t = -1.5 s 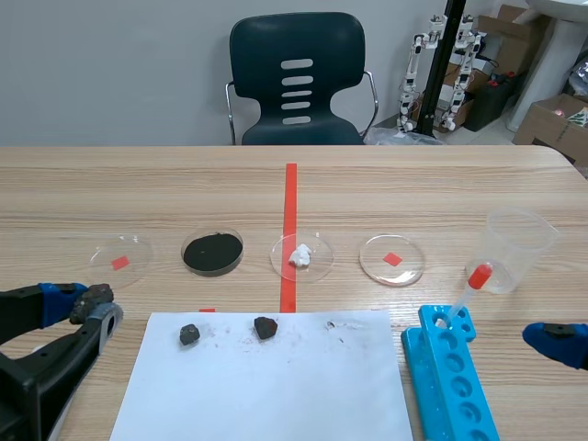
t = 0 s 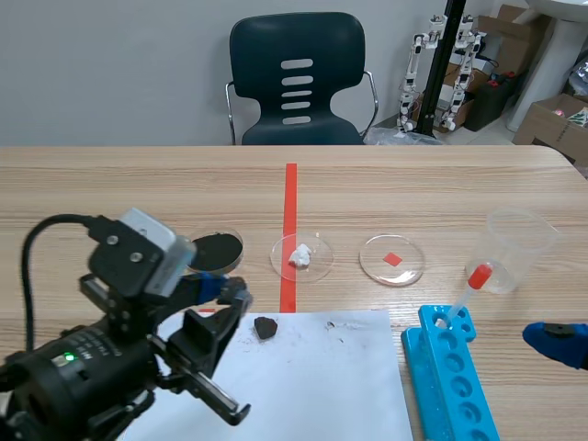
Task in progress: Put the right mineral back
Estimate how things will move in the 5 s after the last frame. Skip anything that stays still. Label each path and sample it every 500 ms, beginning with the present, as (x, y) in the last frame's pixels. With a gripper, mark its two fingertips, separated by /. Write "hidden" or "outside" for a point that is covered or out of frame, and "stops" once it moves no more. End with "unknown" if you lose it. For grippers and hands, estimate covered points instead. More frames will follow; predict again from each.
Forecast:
dark gray mineral chunk: (232, 291) (312, 307) (339, 317) (348, 322) (353, 332) stops
robot's left gripper: (224, 287)/(238, 295) (321, 307)/(331, 317) (338, 310)/(349, 318) (344, 318)/(355, 326) (323, 302)/(381, 345) (302, 278)/(367, 325) (263, 284)/(327, 326) stops

